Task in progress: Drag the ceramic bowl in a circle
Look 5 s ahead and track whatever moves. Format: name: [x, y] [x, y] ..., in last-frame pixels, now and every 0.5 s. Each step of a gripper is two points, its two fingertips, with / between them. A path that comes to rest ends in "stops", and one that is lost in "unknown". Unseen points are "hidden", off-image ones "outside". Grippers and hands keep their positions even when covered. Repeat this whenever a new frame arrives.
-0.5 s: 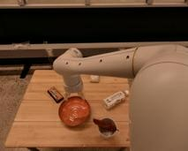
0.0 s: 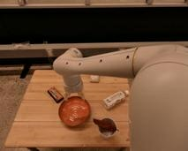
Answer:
robot's right gripper: [65, 100]/[84, 97] [65, 100]/[84, 97] [65, 100]/[84, 97] [66, 100]/[84, 98] [69, 103]/[87, 101] [70, 104]/[88, 102] [70, 104]/[88, 102] [71, 105]/[89, 103] [71, 105]/[88, 103] stops

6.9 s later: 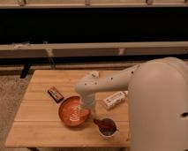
orange ceramic bowl: [75, 111] [75, 111] [72, 111] [69, 110] [69, 108] [67, 107] [65, 108] [63, 111] [61, 112] stops
robot's right gripper: [78, 113]/[94, 112] [79, 116]/[95, 115] [83, 112]/[90, 112] [82, 109]/[85, 109] [81, 106]/[84, 105] [80, 103]/[82, 103] [78, 104]/[81, 104] [78, 107]/[81, 107] [73, 106]/[75, 106] [75, 107]/[77, 106] [71, 107]/[77, 106]

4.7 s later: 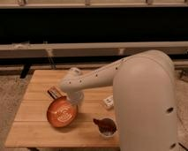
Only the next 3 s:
robot's right gripper: [75, 107]/[77, 106] [69, 107]/[80, 105] [65, 109]/[80, 106] [65, 110]/[76, 108] [62, 111]/[81, 107] [60, 110]/[83, 105] [61, 110]/[86, 105]

